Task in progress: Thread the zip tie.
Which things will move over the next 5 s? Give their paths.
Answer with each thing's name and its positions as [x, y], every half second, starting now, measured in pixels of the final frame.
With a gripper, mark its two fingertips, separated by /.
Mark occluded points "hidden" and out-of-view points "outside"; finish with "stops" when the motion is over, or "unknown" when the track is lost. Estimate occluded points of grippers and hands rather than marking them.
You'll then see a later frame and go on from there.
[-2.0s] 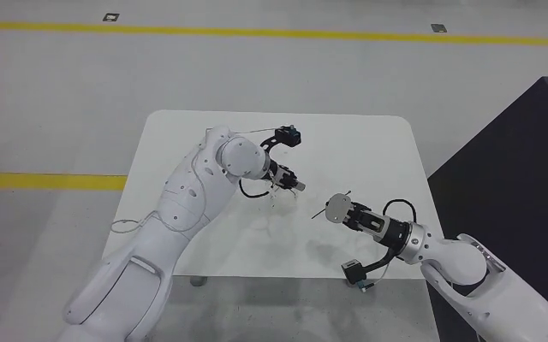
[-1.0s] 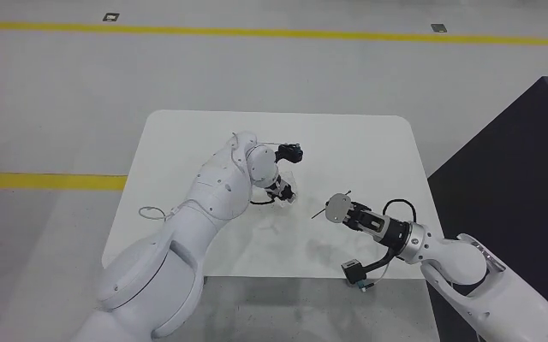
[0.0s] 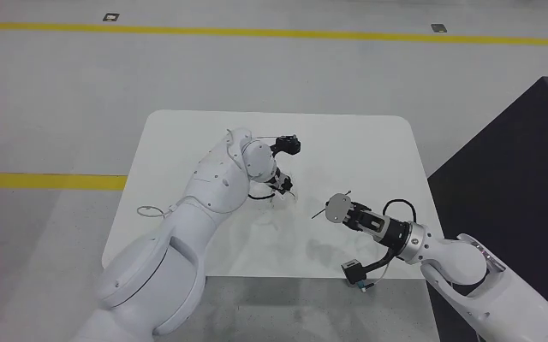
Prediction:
black zip tie: [286, 191] [286, 193] [287, 200] [286, 204] stops
left gripper: [284, 193]/[283, 191] [286, 200]/[285, 194] [283, 212]/[287, 200] [279, 214]/[286, 204] [281, 214]/[284, 204] [282, 214]/[282, 203] [291, 211]/[281, 203] [291, 210]/[281, 203] [290, 210]/[280, 203] [283, 211]/[281, 201] [279, 213]/[282, 201]

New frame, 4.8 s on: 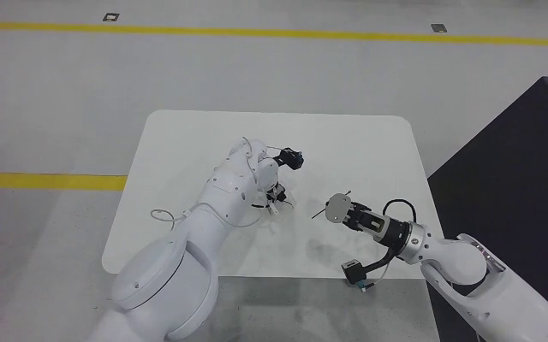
black zip tie: [283, 202] [283, 203] [283, 204] [283, 204] [284, 204] [285, 206] [283, 201] [283, 196] [300, 173] [316, 176] [317, 176]
black zip tie: [331, 205] [331, 205] [331, 205] [331, 205] [331, 205] [331, 205] [331, 205] [331, 205] [331, 205] [323, 219] [329, 232]
left gripper: [277, 214]/[282, 201] [283, 211]/[282, 202] [282, 215]/[283, 203] [279, 221]/[285, 204] [279, 222]/[286, 205] [279, 223]/[286, 206] [277, 215]/[283, 200] [272, 204]/[283, 195] [296, 174]/[301, 170] [318, 175]/[318, 172] [319, 174]/[318, 171]
right gripper: [327, 204]/[329, 207] [327, 204]/[329, 207] [327, 204]/[329, 207] [327, 204]/[329, 207] [327, 204]/[329, 207] [327, 204]/[329, 207] [327, 204]/[329, 207] [327, 204]/[329, 207] [327, 204]/[329, 207] [319, 218]/[321, 221] [326, 231]/[328, 233]

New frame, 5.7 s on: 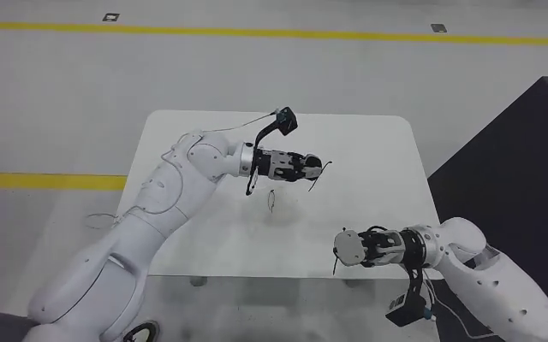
black zip tie: [319, 175] [342, 196] [336, 191] [341, 205] [342, 212] [345, 216] stops
black zip tie: [338, 251] [329, 272] [328, 260] stops
left gripper: [320, 173]/[319, 170] [344, 192]/[342, 190] [337, 186]/[335, 185] [343, 200]/[341, 198] [345, 206]/[343, 204] stops
right gripper: [335, 249]/[337, 251] [325, 269]/[327, 271] [325, 257]/[326, 260] stops

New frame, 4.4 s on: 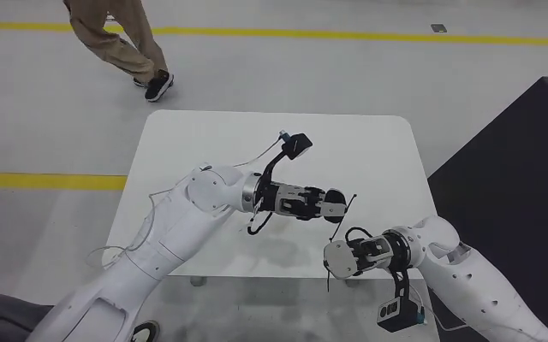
black zip tie: [343, 217] [343, 217] [342, 217] [341, 218] [340, 220] [338, 221] [337, 223] [337, 225] [357, 215] stops
black zip tie: [329, 264] [329, 264] [329, 264] [329, 265] [329, 265] [327, 263] [326, 262] [325, 264] [339, 255] stops
left gripper: [347, 210]/[345, 208] [346, 210]/[344, 208] [345, 210]/[344, 208] [344, 212]/[342, 209] [343, 213]/[341, 211] [341, 215]/[340, 212] [340, 217]/[339, 214] [344, 222]/[343, 210] [326, 197]/[328, 180] [325, 220]/[327, 185] [327, 228]/[326, 186]
right gripper: [325, 262]/[327, 264] [325, 262]/[327, 264] [325, 262]/[327, 264] [325, 262]/[327, 264] [325, 261]/[327, 264] [324, 259]/[326, 262] [323, 258]/[325, 261] [322, 261]/[324, 263] [337, 252]/[338, 255] stops

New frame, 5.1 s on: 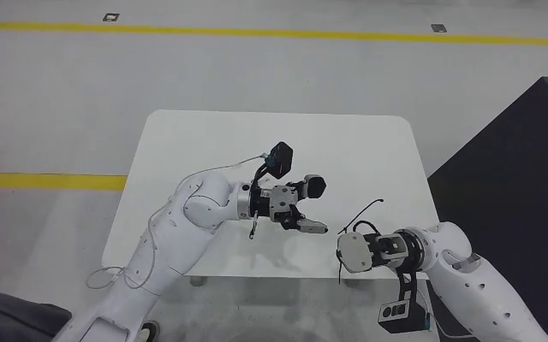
left gripper: [327, 229]/[325, 186] [333, 233]/[331, 196] [338, 238]/[337, 205] [344, 242]/[343, 214] [345, 241]/[344, 214] [347, 239]/[346, 216] [348, 236]/[347, 218] [347, 234]/[347, 223] [346, 234]/[346, 225] [345, 234]/[345, 228] [344, 235]/[344, 231]

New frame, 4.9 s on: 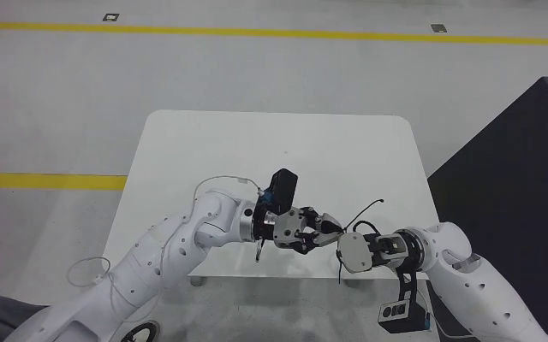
black zip tie: [341, 256] [341, 256] [341, 256] [341, 256] [341, 256] [345, 247] [362, 236] [376, 229] [385, 226] [393, 223] [398, 222]
right gripper: [338, 253]/[340, 256] [338, 253]/[340, 256] [338, 253]/[340, 256] [338, 253]/[340, 256] [338, 253]/[340, 256] [342, 243]/[344, 245] [359, 232]/[361, 235] [374, 225]/[376, 227] [385, 221]/[386, 224] [393, 219]/[394, 221] [399, 218]/[399, 220]

